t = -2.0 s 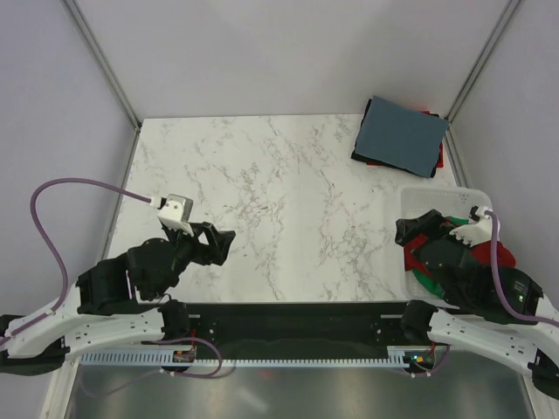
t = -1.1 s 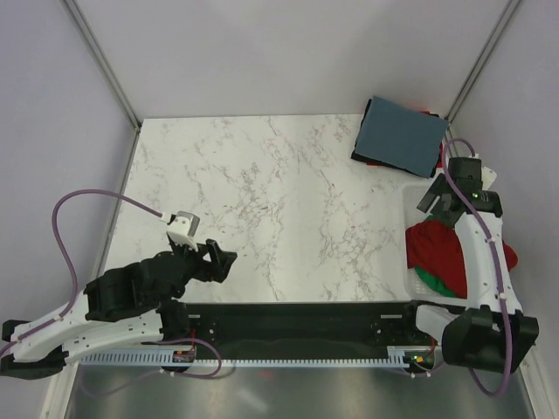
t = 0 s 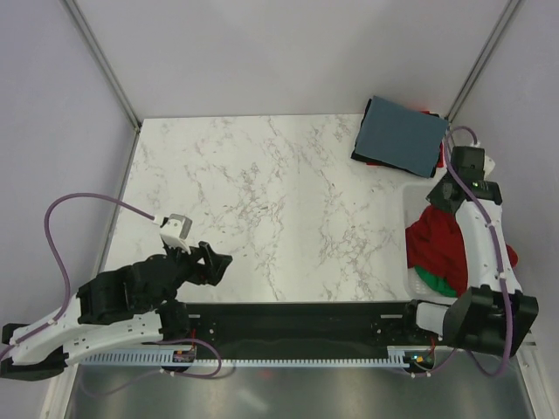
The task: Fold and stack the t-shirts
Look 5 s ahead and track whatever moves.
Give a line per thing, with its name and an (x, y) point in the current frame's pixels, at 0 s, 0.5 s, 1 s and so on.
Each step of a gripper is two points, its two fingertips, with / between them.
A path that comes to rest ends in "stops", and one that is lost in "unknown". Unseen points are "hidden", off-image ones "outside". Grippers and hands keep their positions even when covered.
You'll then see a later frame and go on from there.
red t-shirt: (452, 251) (319, 171) (236, 170) (222, 196) (222, 196) (218, 192) (245, 187) (261, 212) stops
robot's left gripper: (207, 250)/(231, 256) (202, 250)/(225, 255) (171, 252)/(190, 250) (179, 251)/(204, 250) (174, 253)/(198, 250) (177, 252)/(201, 250) (174, 252)/(199, 249) (179, 250)/(209, 247) (198, 237)/(231, 238) (182, 243)/(213, 242) (184, 243)/(216, 243)
robot's right gripper: (433, 202)/(433, 202) (360, 92)/(360, 92) (339, 203)/(364, 212) (282, 237)/(306, 236) (294, 223)/(312, 223) (289, 167)/(289, 167) (305, 175)/(313, 170) (321, 237)/(349, 228) (286, 229)/(305, 225) (281, 221)/(294, 217) (291, 218)/(291, 218)

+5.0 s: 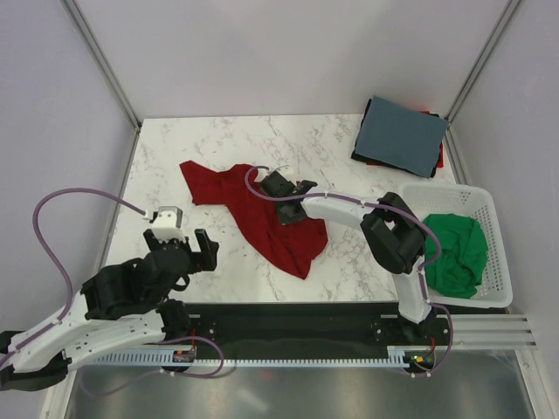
red t-shirt: (262, 214) (263, 212) (272, 222) (273, 223) (273, 223) (273, 223) (273, 223) (272, 220) (270, 206) (267, 190) (235, 242)
robot's left gripper: (184, 243)/(216, 243) (192, 242)/(224, 243) (230, 226)/(259, 227) (248, 208)/(265, 208) (251, 213)/(268, 213) (250, 212)/(268, 212) (260, 212)/(266, 212) (254, 199)/(254, 199) (216, 170)/(216, 170) (92, 143)/(92, 143) outside
robot's right gripper: (291, 218)/(291, 218) (307, 203)/(307, 203) (353, 251)/(353, 251) (343, 254)/(343, 254) (341, 253)/(341, 253) (340, 254)/(340, 254) (340, 254)/(340, 254) (340, 253)/(340, 253) (343, 203)/(343, 203) (447, 124)/(447, 124) (489, 152)/(489, 152)

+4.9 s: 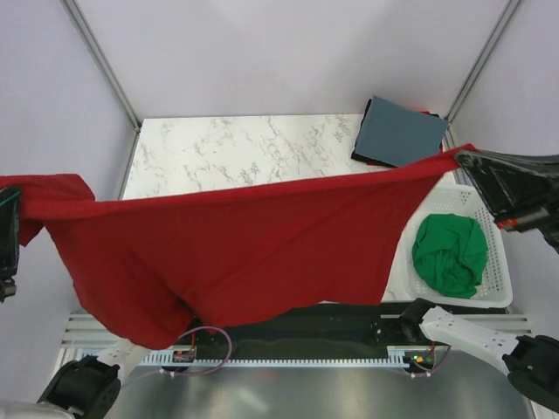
red t-shirt: (229, 244) (276, 223) (292, 205) (290, 201) (285, 201) (266, 203) (266, 203) (266, 203) (266, 203) (271, 205) (276, 208)
robot's left gripper: (9, 177)/(9, 177) (136, 83)/(136, 83) (206, 173)/(233, 169) (223, 201)/(247, 195) (229, 215)/(250, 206) (185, 217)/(206, 202) (185, 228)/(207, 217) (189, 229)/(211, 219) (189, 229)/(212, 219) (189, 229)/(212, 219) (200, 250)/(224, 240)
robot's right gripper: (461, 144)/(461, 144) (424, 95)/(424, 95) (366, 163)/(396, 171) (345, 198)/(372, 205) (319, 208)/(344, 214) (291, 215)/(314, 217) (311, 235)/(329, 234) (318, 251)/(331, 250) (326, 248)/(326, 248) (372, 234)/(372, 234) (373, 266)/(373, 266)

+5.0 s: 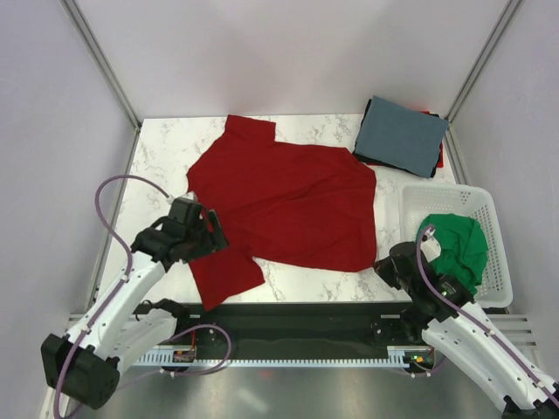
red t-shirt: (277, 208) (277, 208) (277, 208) (279, 202) (280, 218) (286, 219) (283, 212) stops
white plastic basket: (455, 245) (455, 245) (455, 245) (455, 245) (455, 245) (455, 245) (455, 245) (459, 246) (467, 246) (469, 247) (472, 248)
green t-shirt: (450, 255) (450, 255) (450, 255) (450, 255) (450, 255) (450, 255) (450, 255) (453, 255) (458, 256) stops
robot's left gripper: (203, 253)/(227, 243) (206, 290)/(229, 279) (221, 281)/(222, 280) (215, 250)/(215, 250) (198, 265)/(198, 265) (220, 245)/(220, 245) (224, 207)/(224, 207) (226, 194)/(227, 194) (200, 177)/(226, 174) (179, 253)/(199, 235) (177, 256)/(190, 237)
robot's right gripper: (373, 265)/(373, 265) (367, 265)/(367, 265) (366, 264)/(366, 264) (373, 253)/(373, 253) (392, 263)/(392, 263) (380, 260)/(380, 260) (387, 233)/(387, 233) (386, 228)/(386, 228) (374, 202)/(397, 219) (356, 247)/(381, 261) (357, 251)/(381, 261)

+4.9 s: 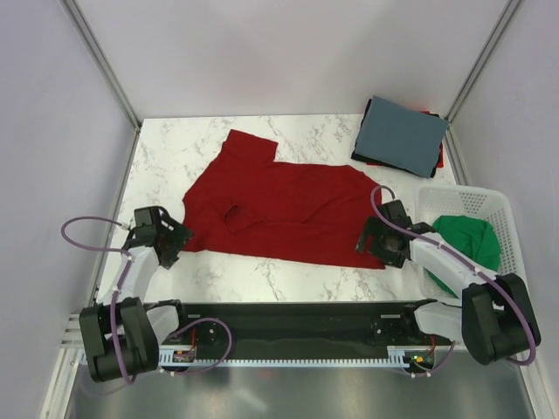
red t-shirt: (281, 209) (270, 209) (265, 213) stops
robot's left gripper: (176, 256)/(190, 236) (168, 235)/(168, 235) (160, 256)/(169, 230) (160, 234)/(178, 213) (171, 233)/(190, 217) (175, 231)/(194, 217) (173, 227)/(191, 212) (177, 158)/(192, 145) (199, 145)/(213, 135) (221, 146)/(232, 140) (225, 146)/(225, 146)
robot's right gripper: (357, 251)/(382, 262) (361, 249)/(376, 255) (361, 251)/(379, 259) (350, 198)/(374, 206) (338, 176)/(356, 179) (341, 166)/(358, 169) (345, 166)/(345, 166) (343, 169)/(343, 169) stops

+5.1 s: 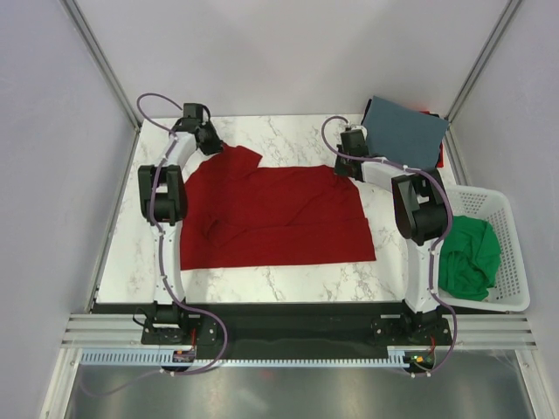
red t-shirt: (264, 215) (264, 214) (264, 224) (264, 231) (266, 234) (267, 234) (270, 235) (275, 233) (277, 222) (278, 221) (278, 215)
robot's left gripper: (223, 149)/(223, 149) (199, 140)/(199, 140) (196, 187)/(196, 187) (185, 207)/(185, 207) (174, 230)/(176, 229) (165, 246)/(174, 230) (195, 250)/(204, 235) (212, 214)/(220, 202) (259, 149)/(277, 139) (206, 196)/(226, 189) (242, 259)/(258, 252)
robot's right gripper: (339, 169)/(339, 169) (343, 159)/(343, 159) (351, 189)/(351, 189) (357, 199)/(357, 199) (358, 214)/(382, 219) (335, 202)/(358, 206) (328, 214)/(351, 217) (313, 255)/(335, 258) (257, 291)/(279, 282) (281, 215)/(306, 216) (285, 174)/(307, 176)

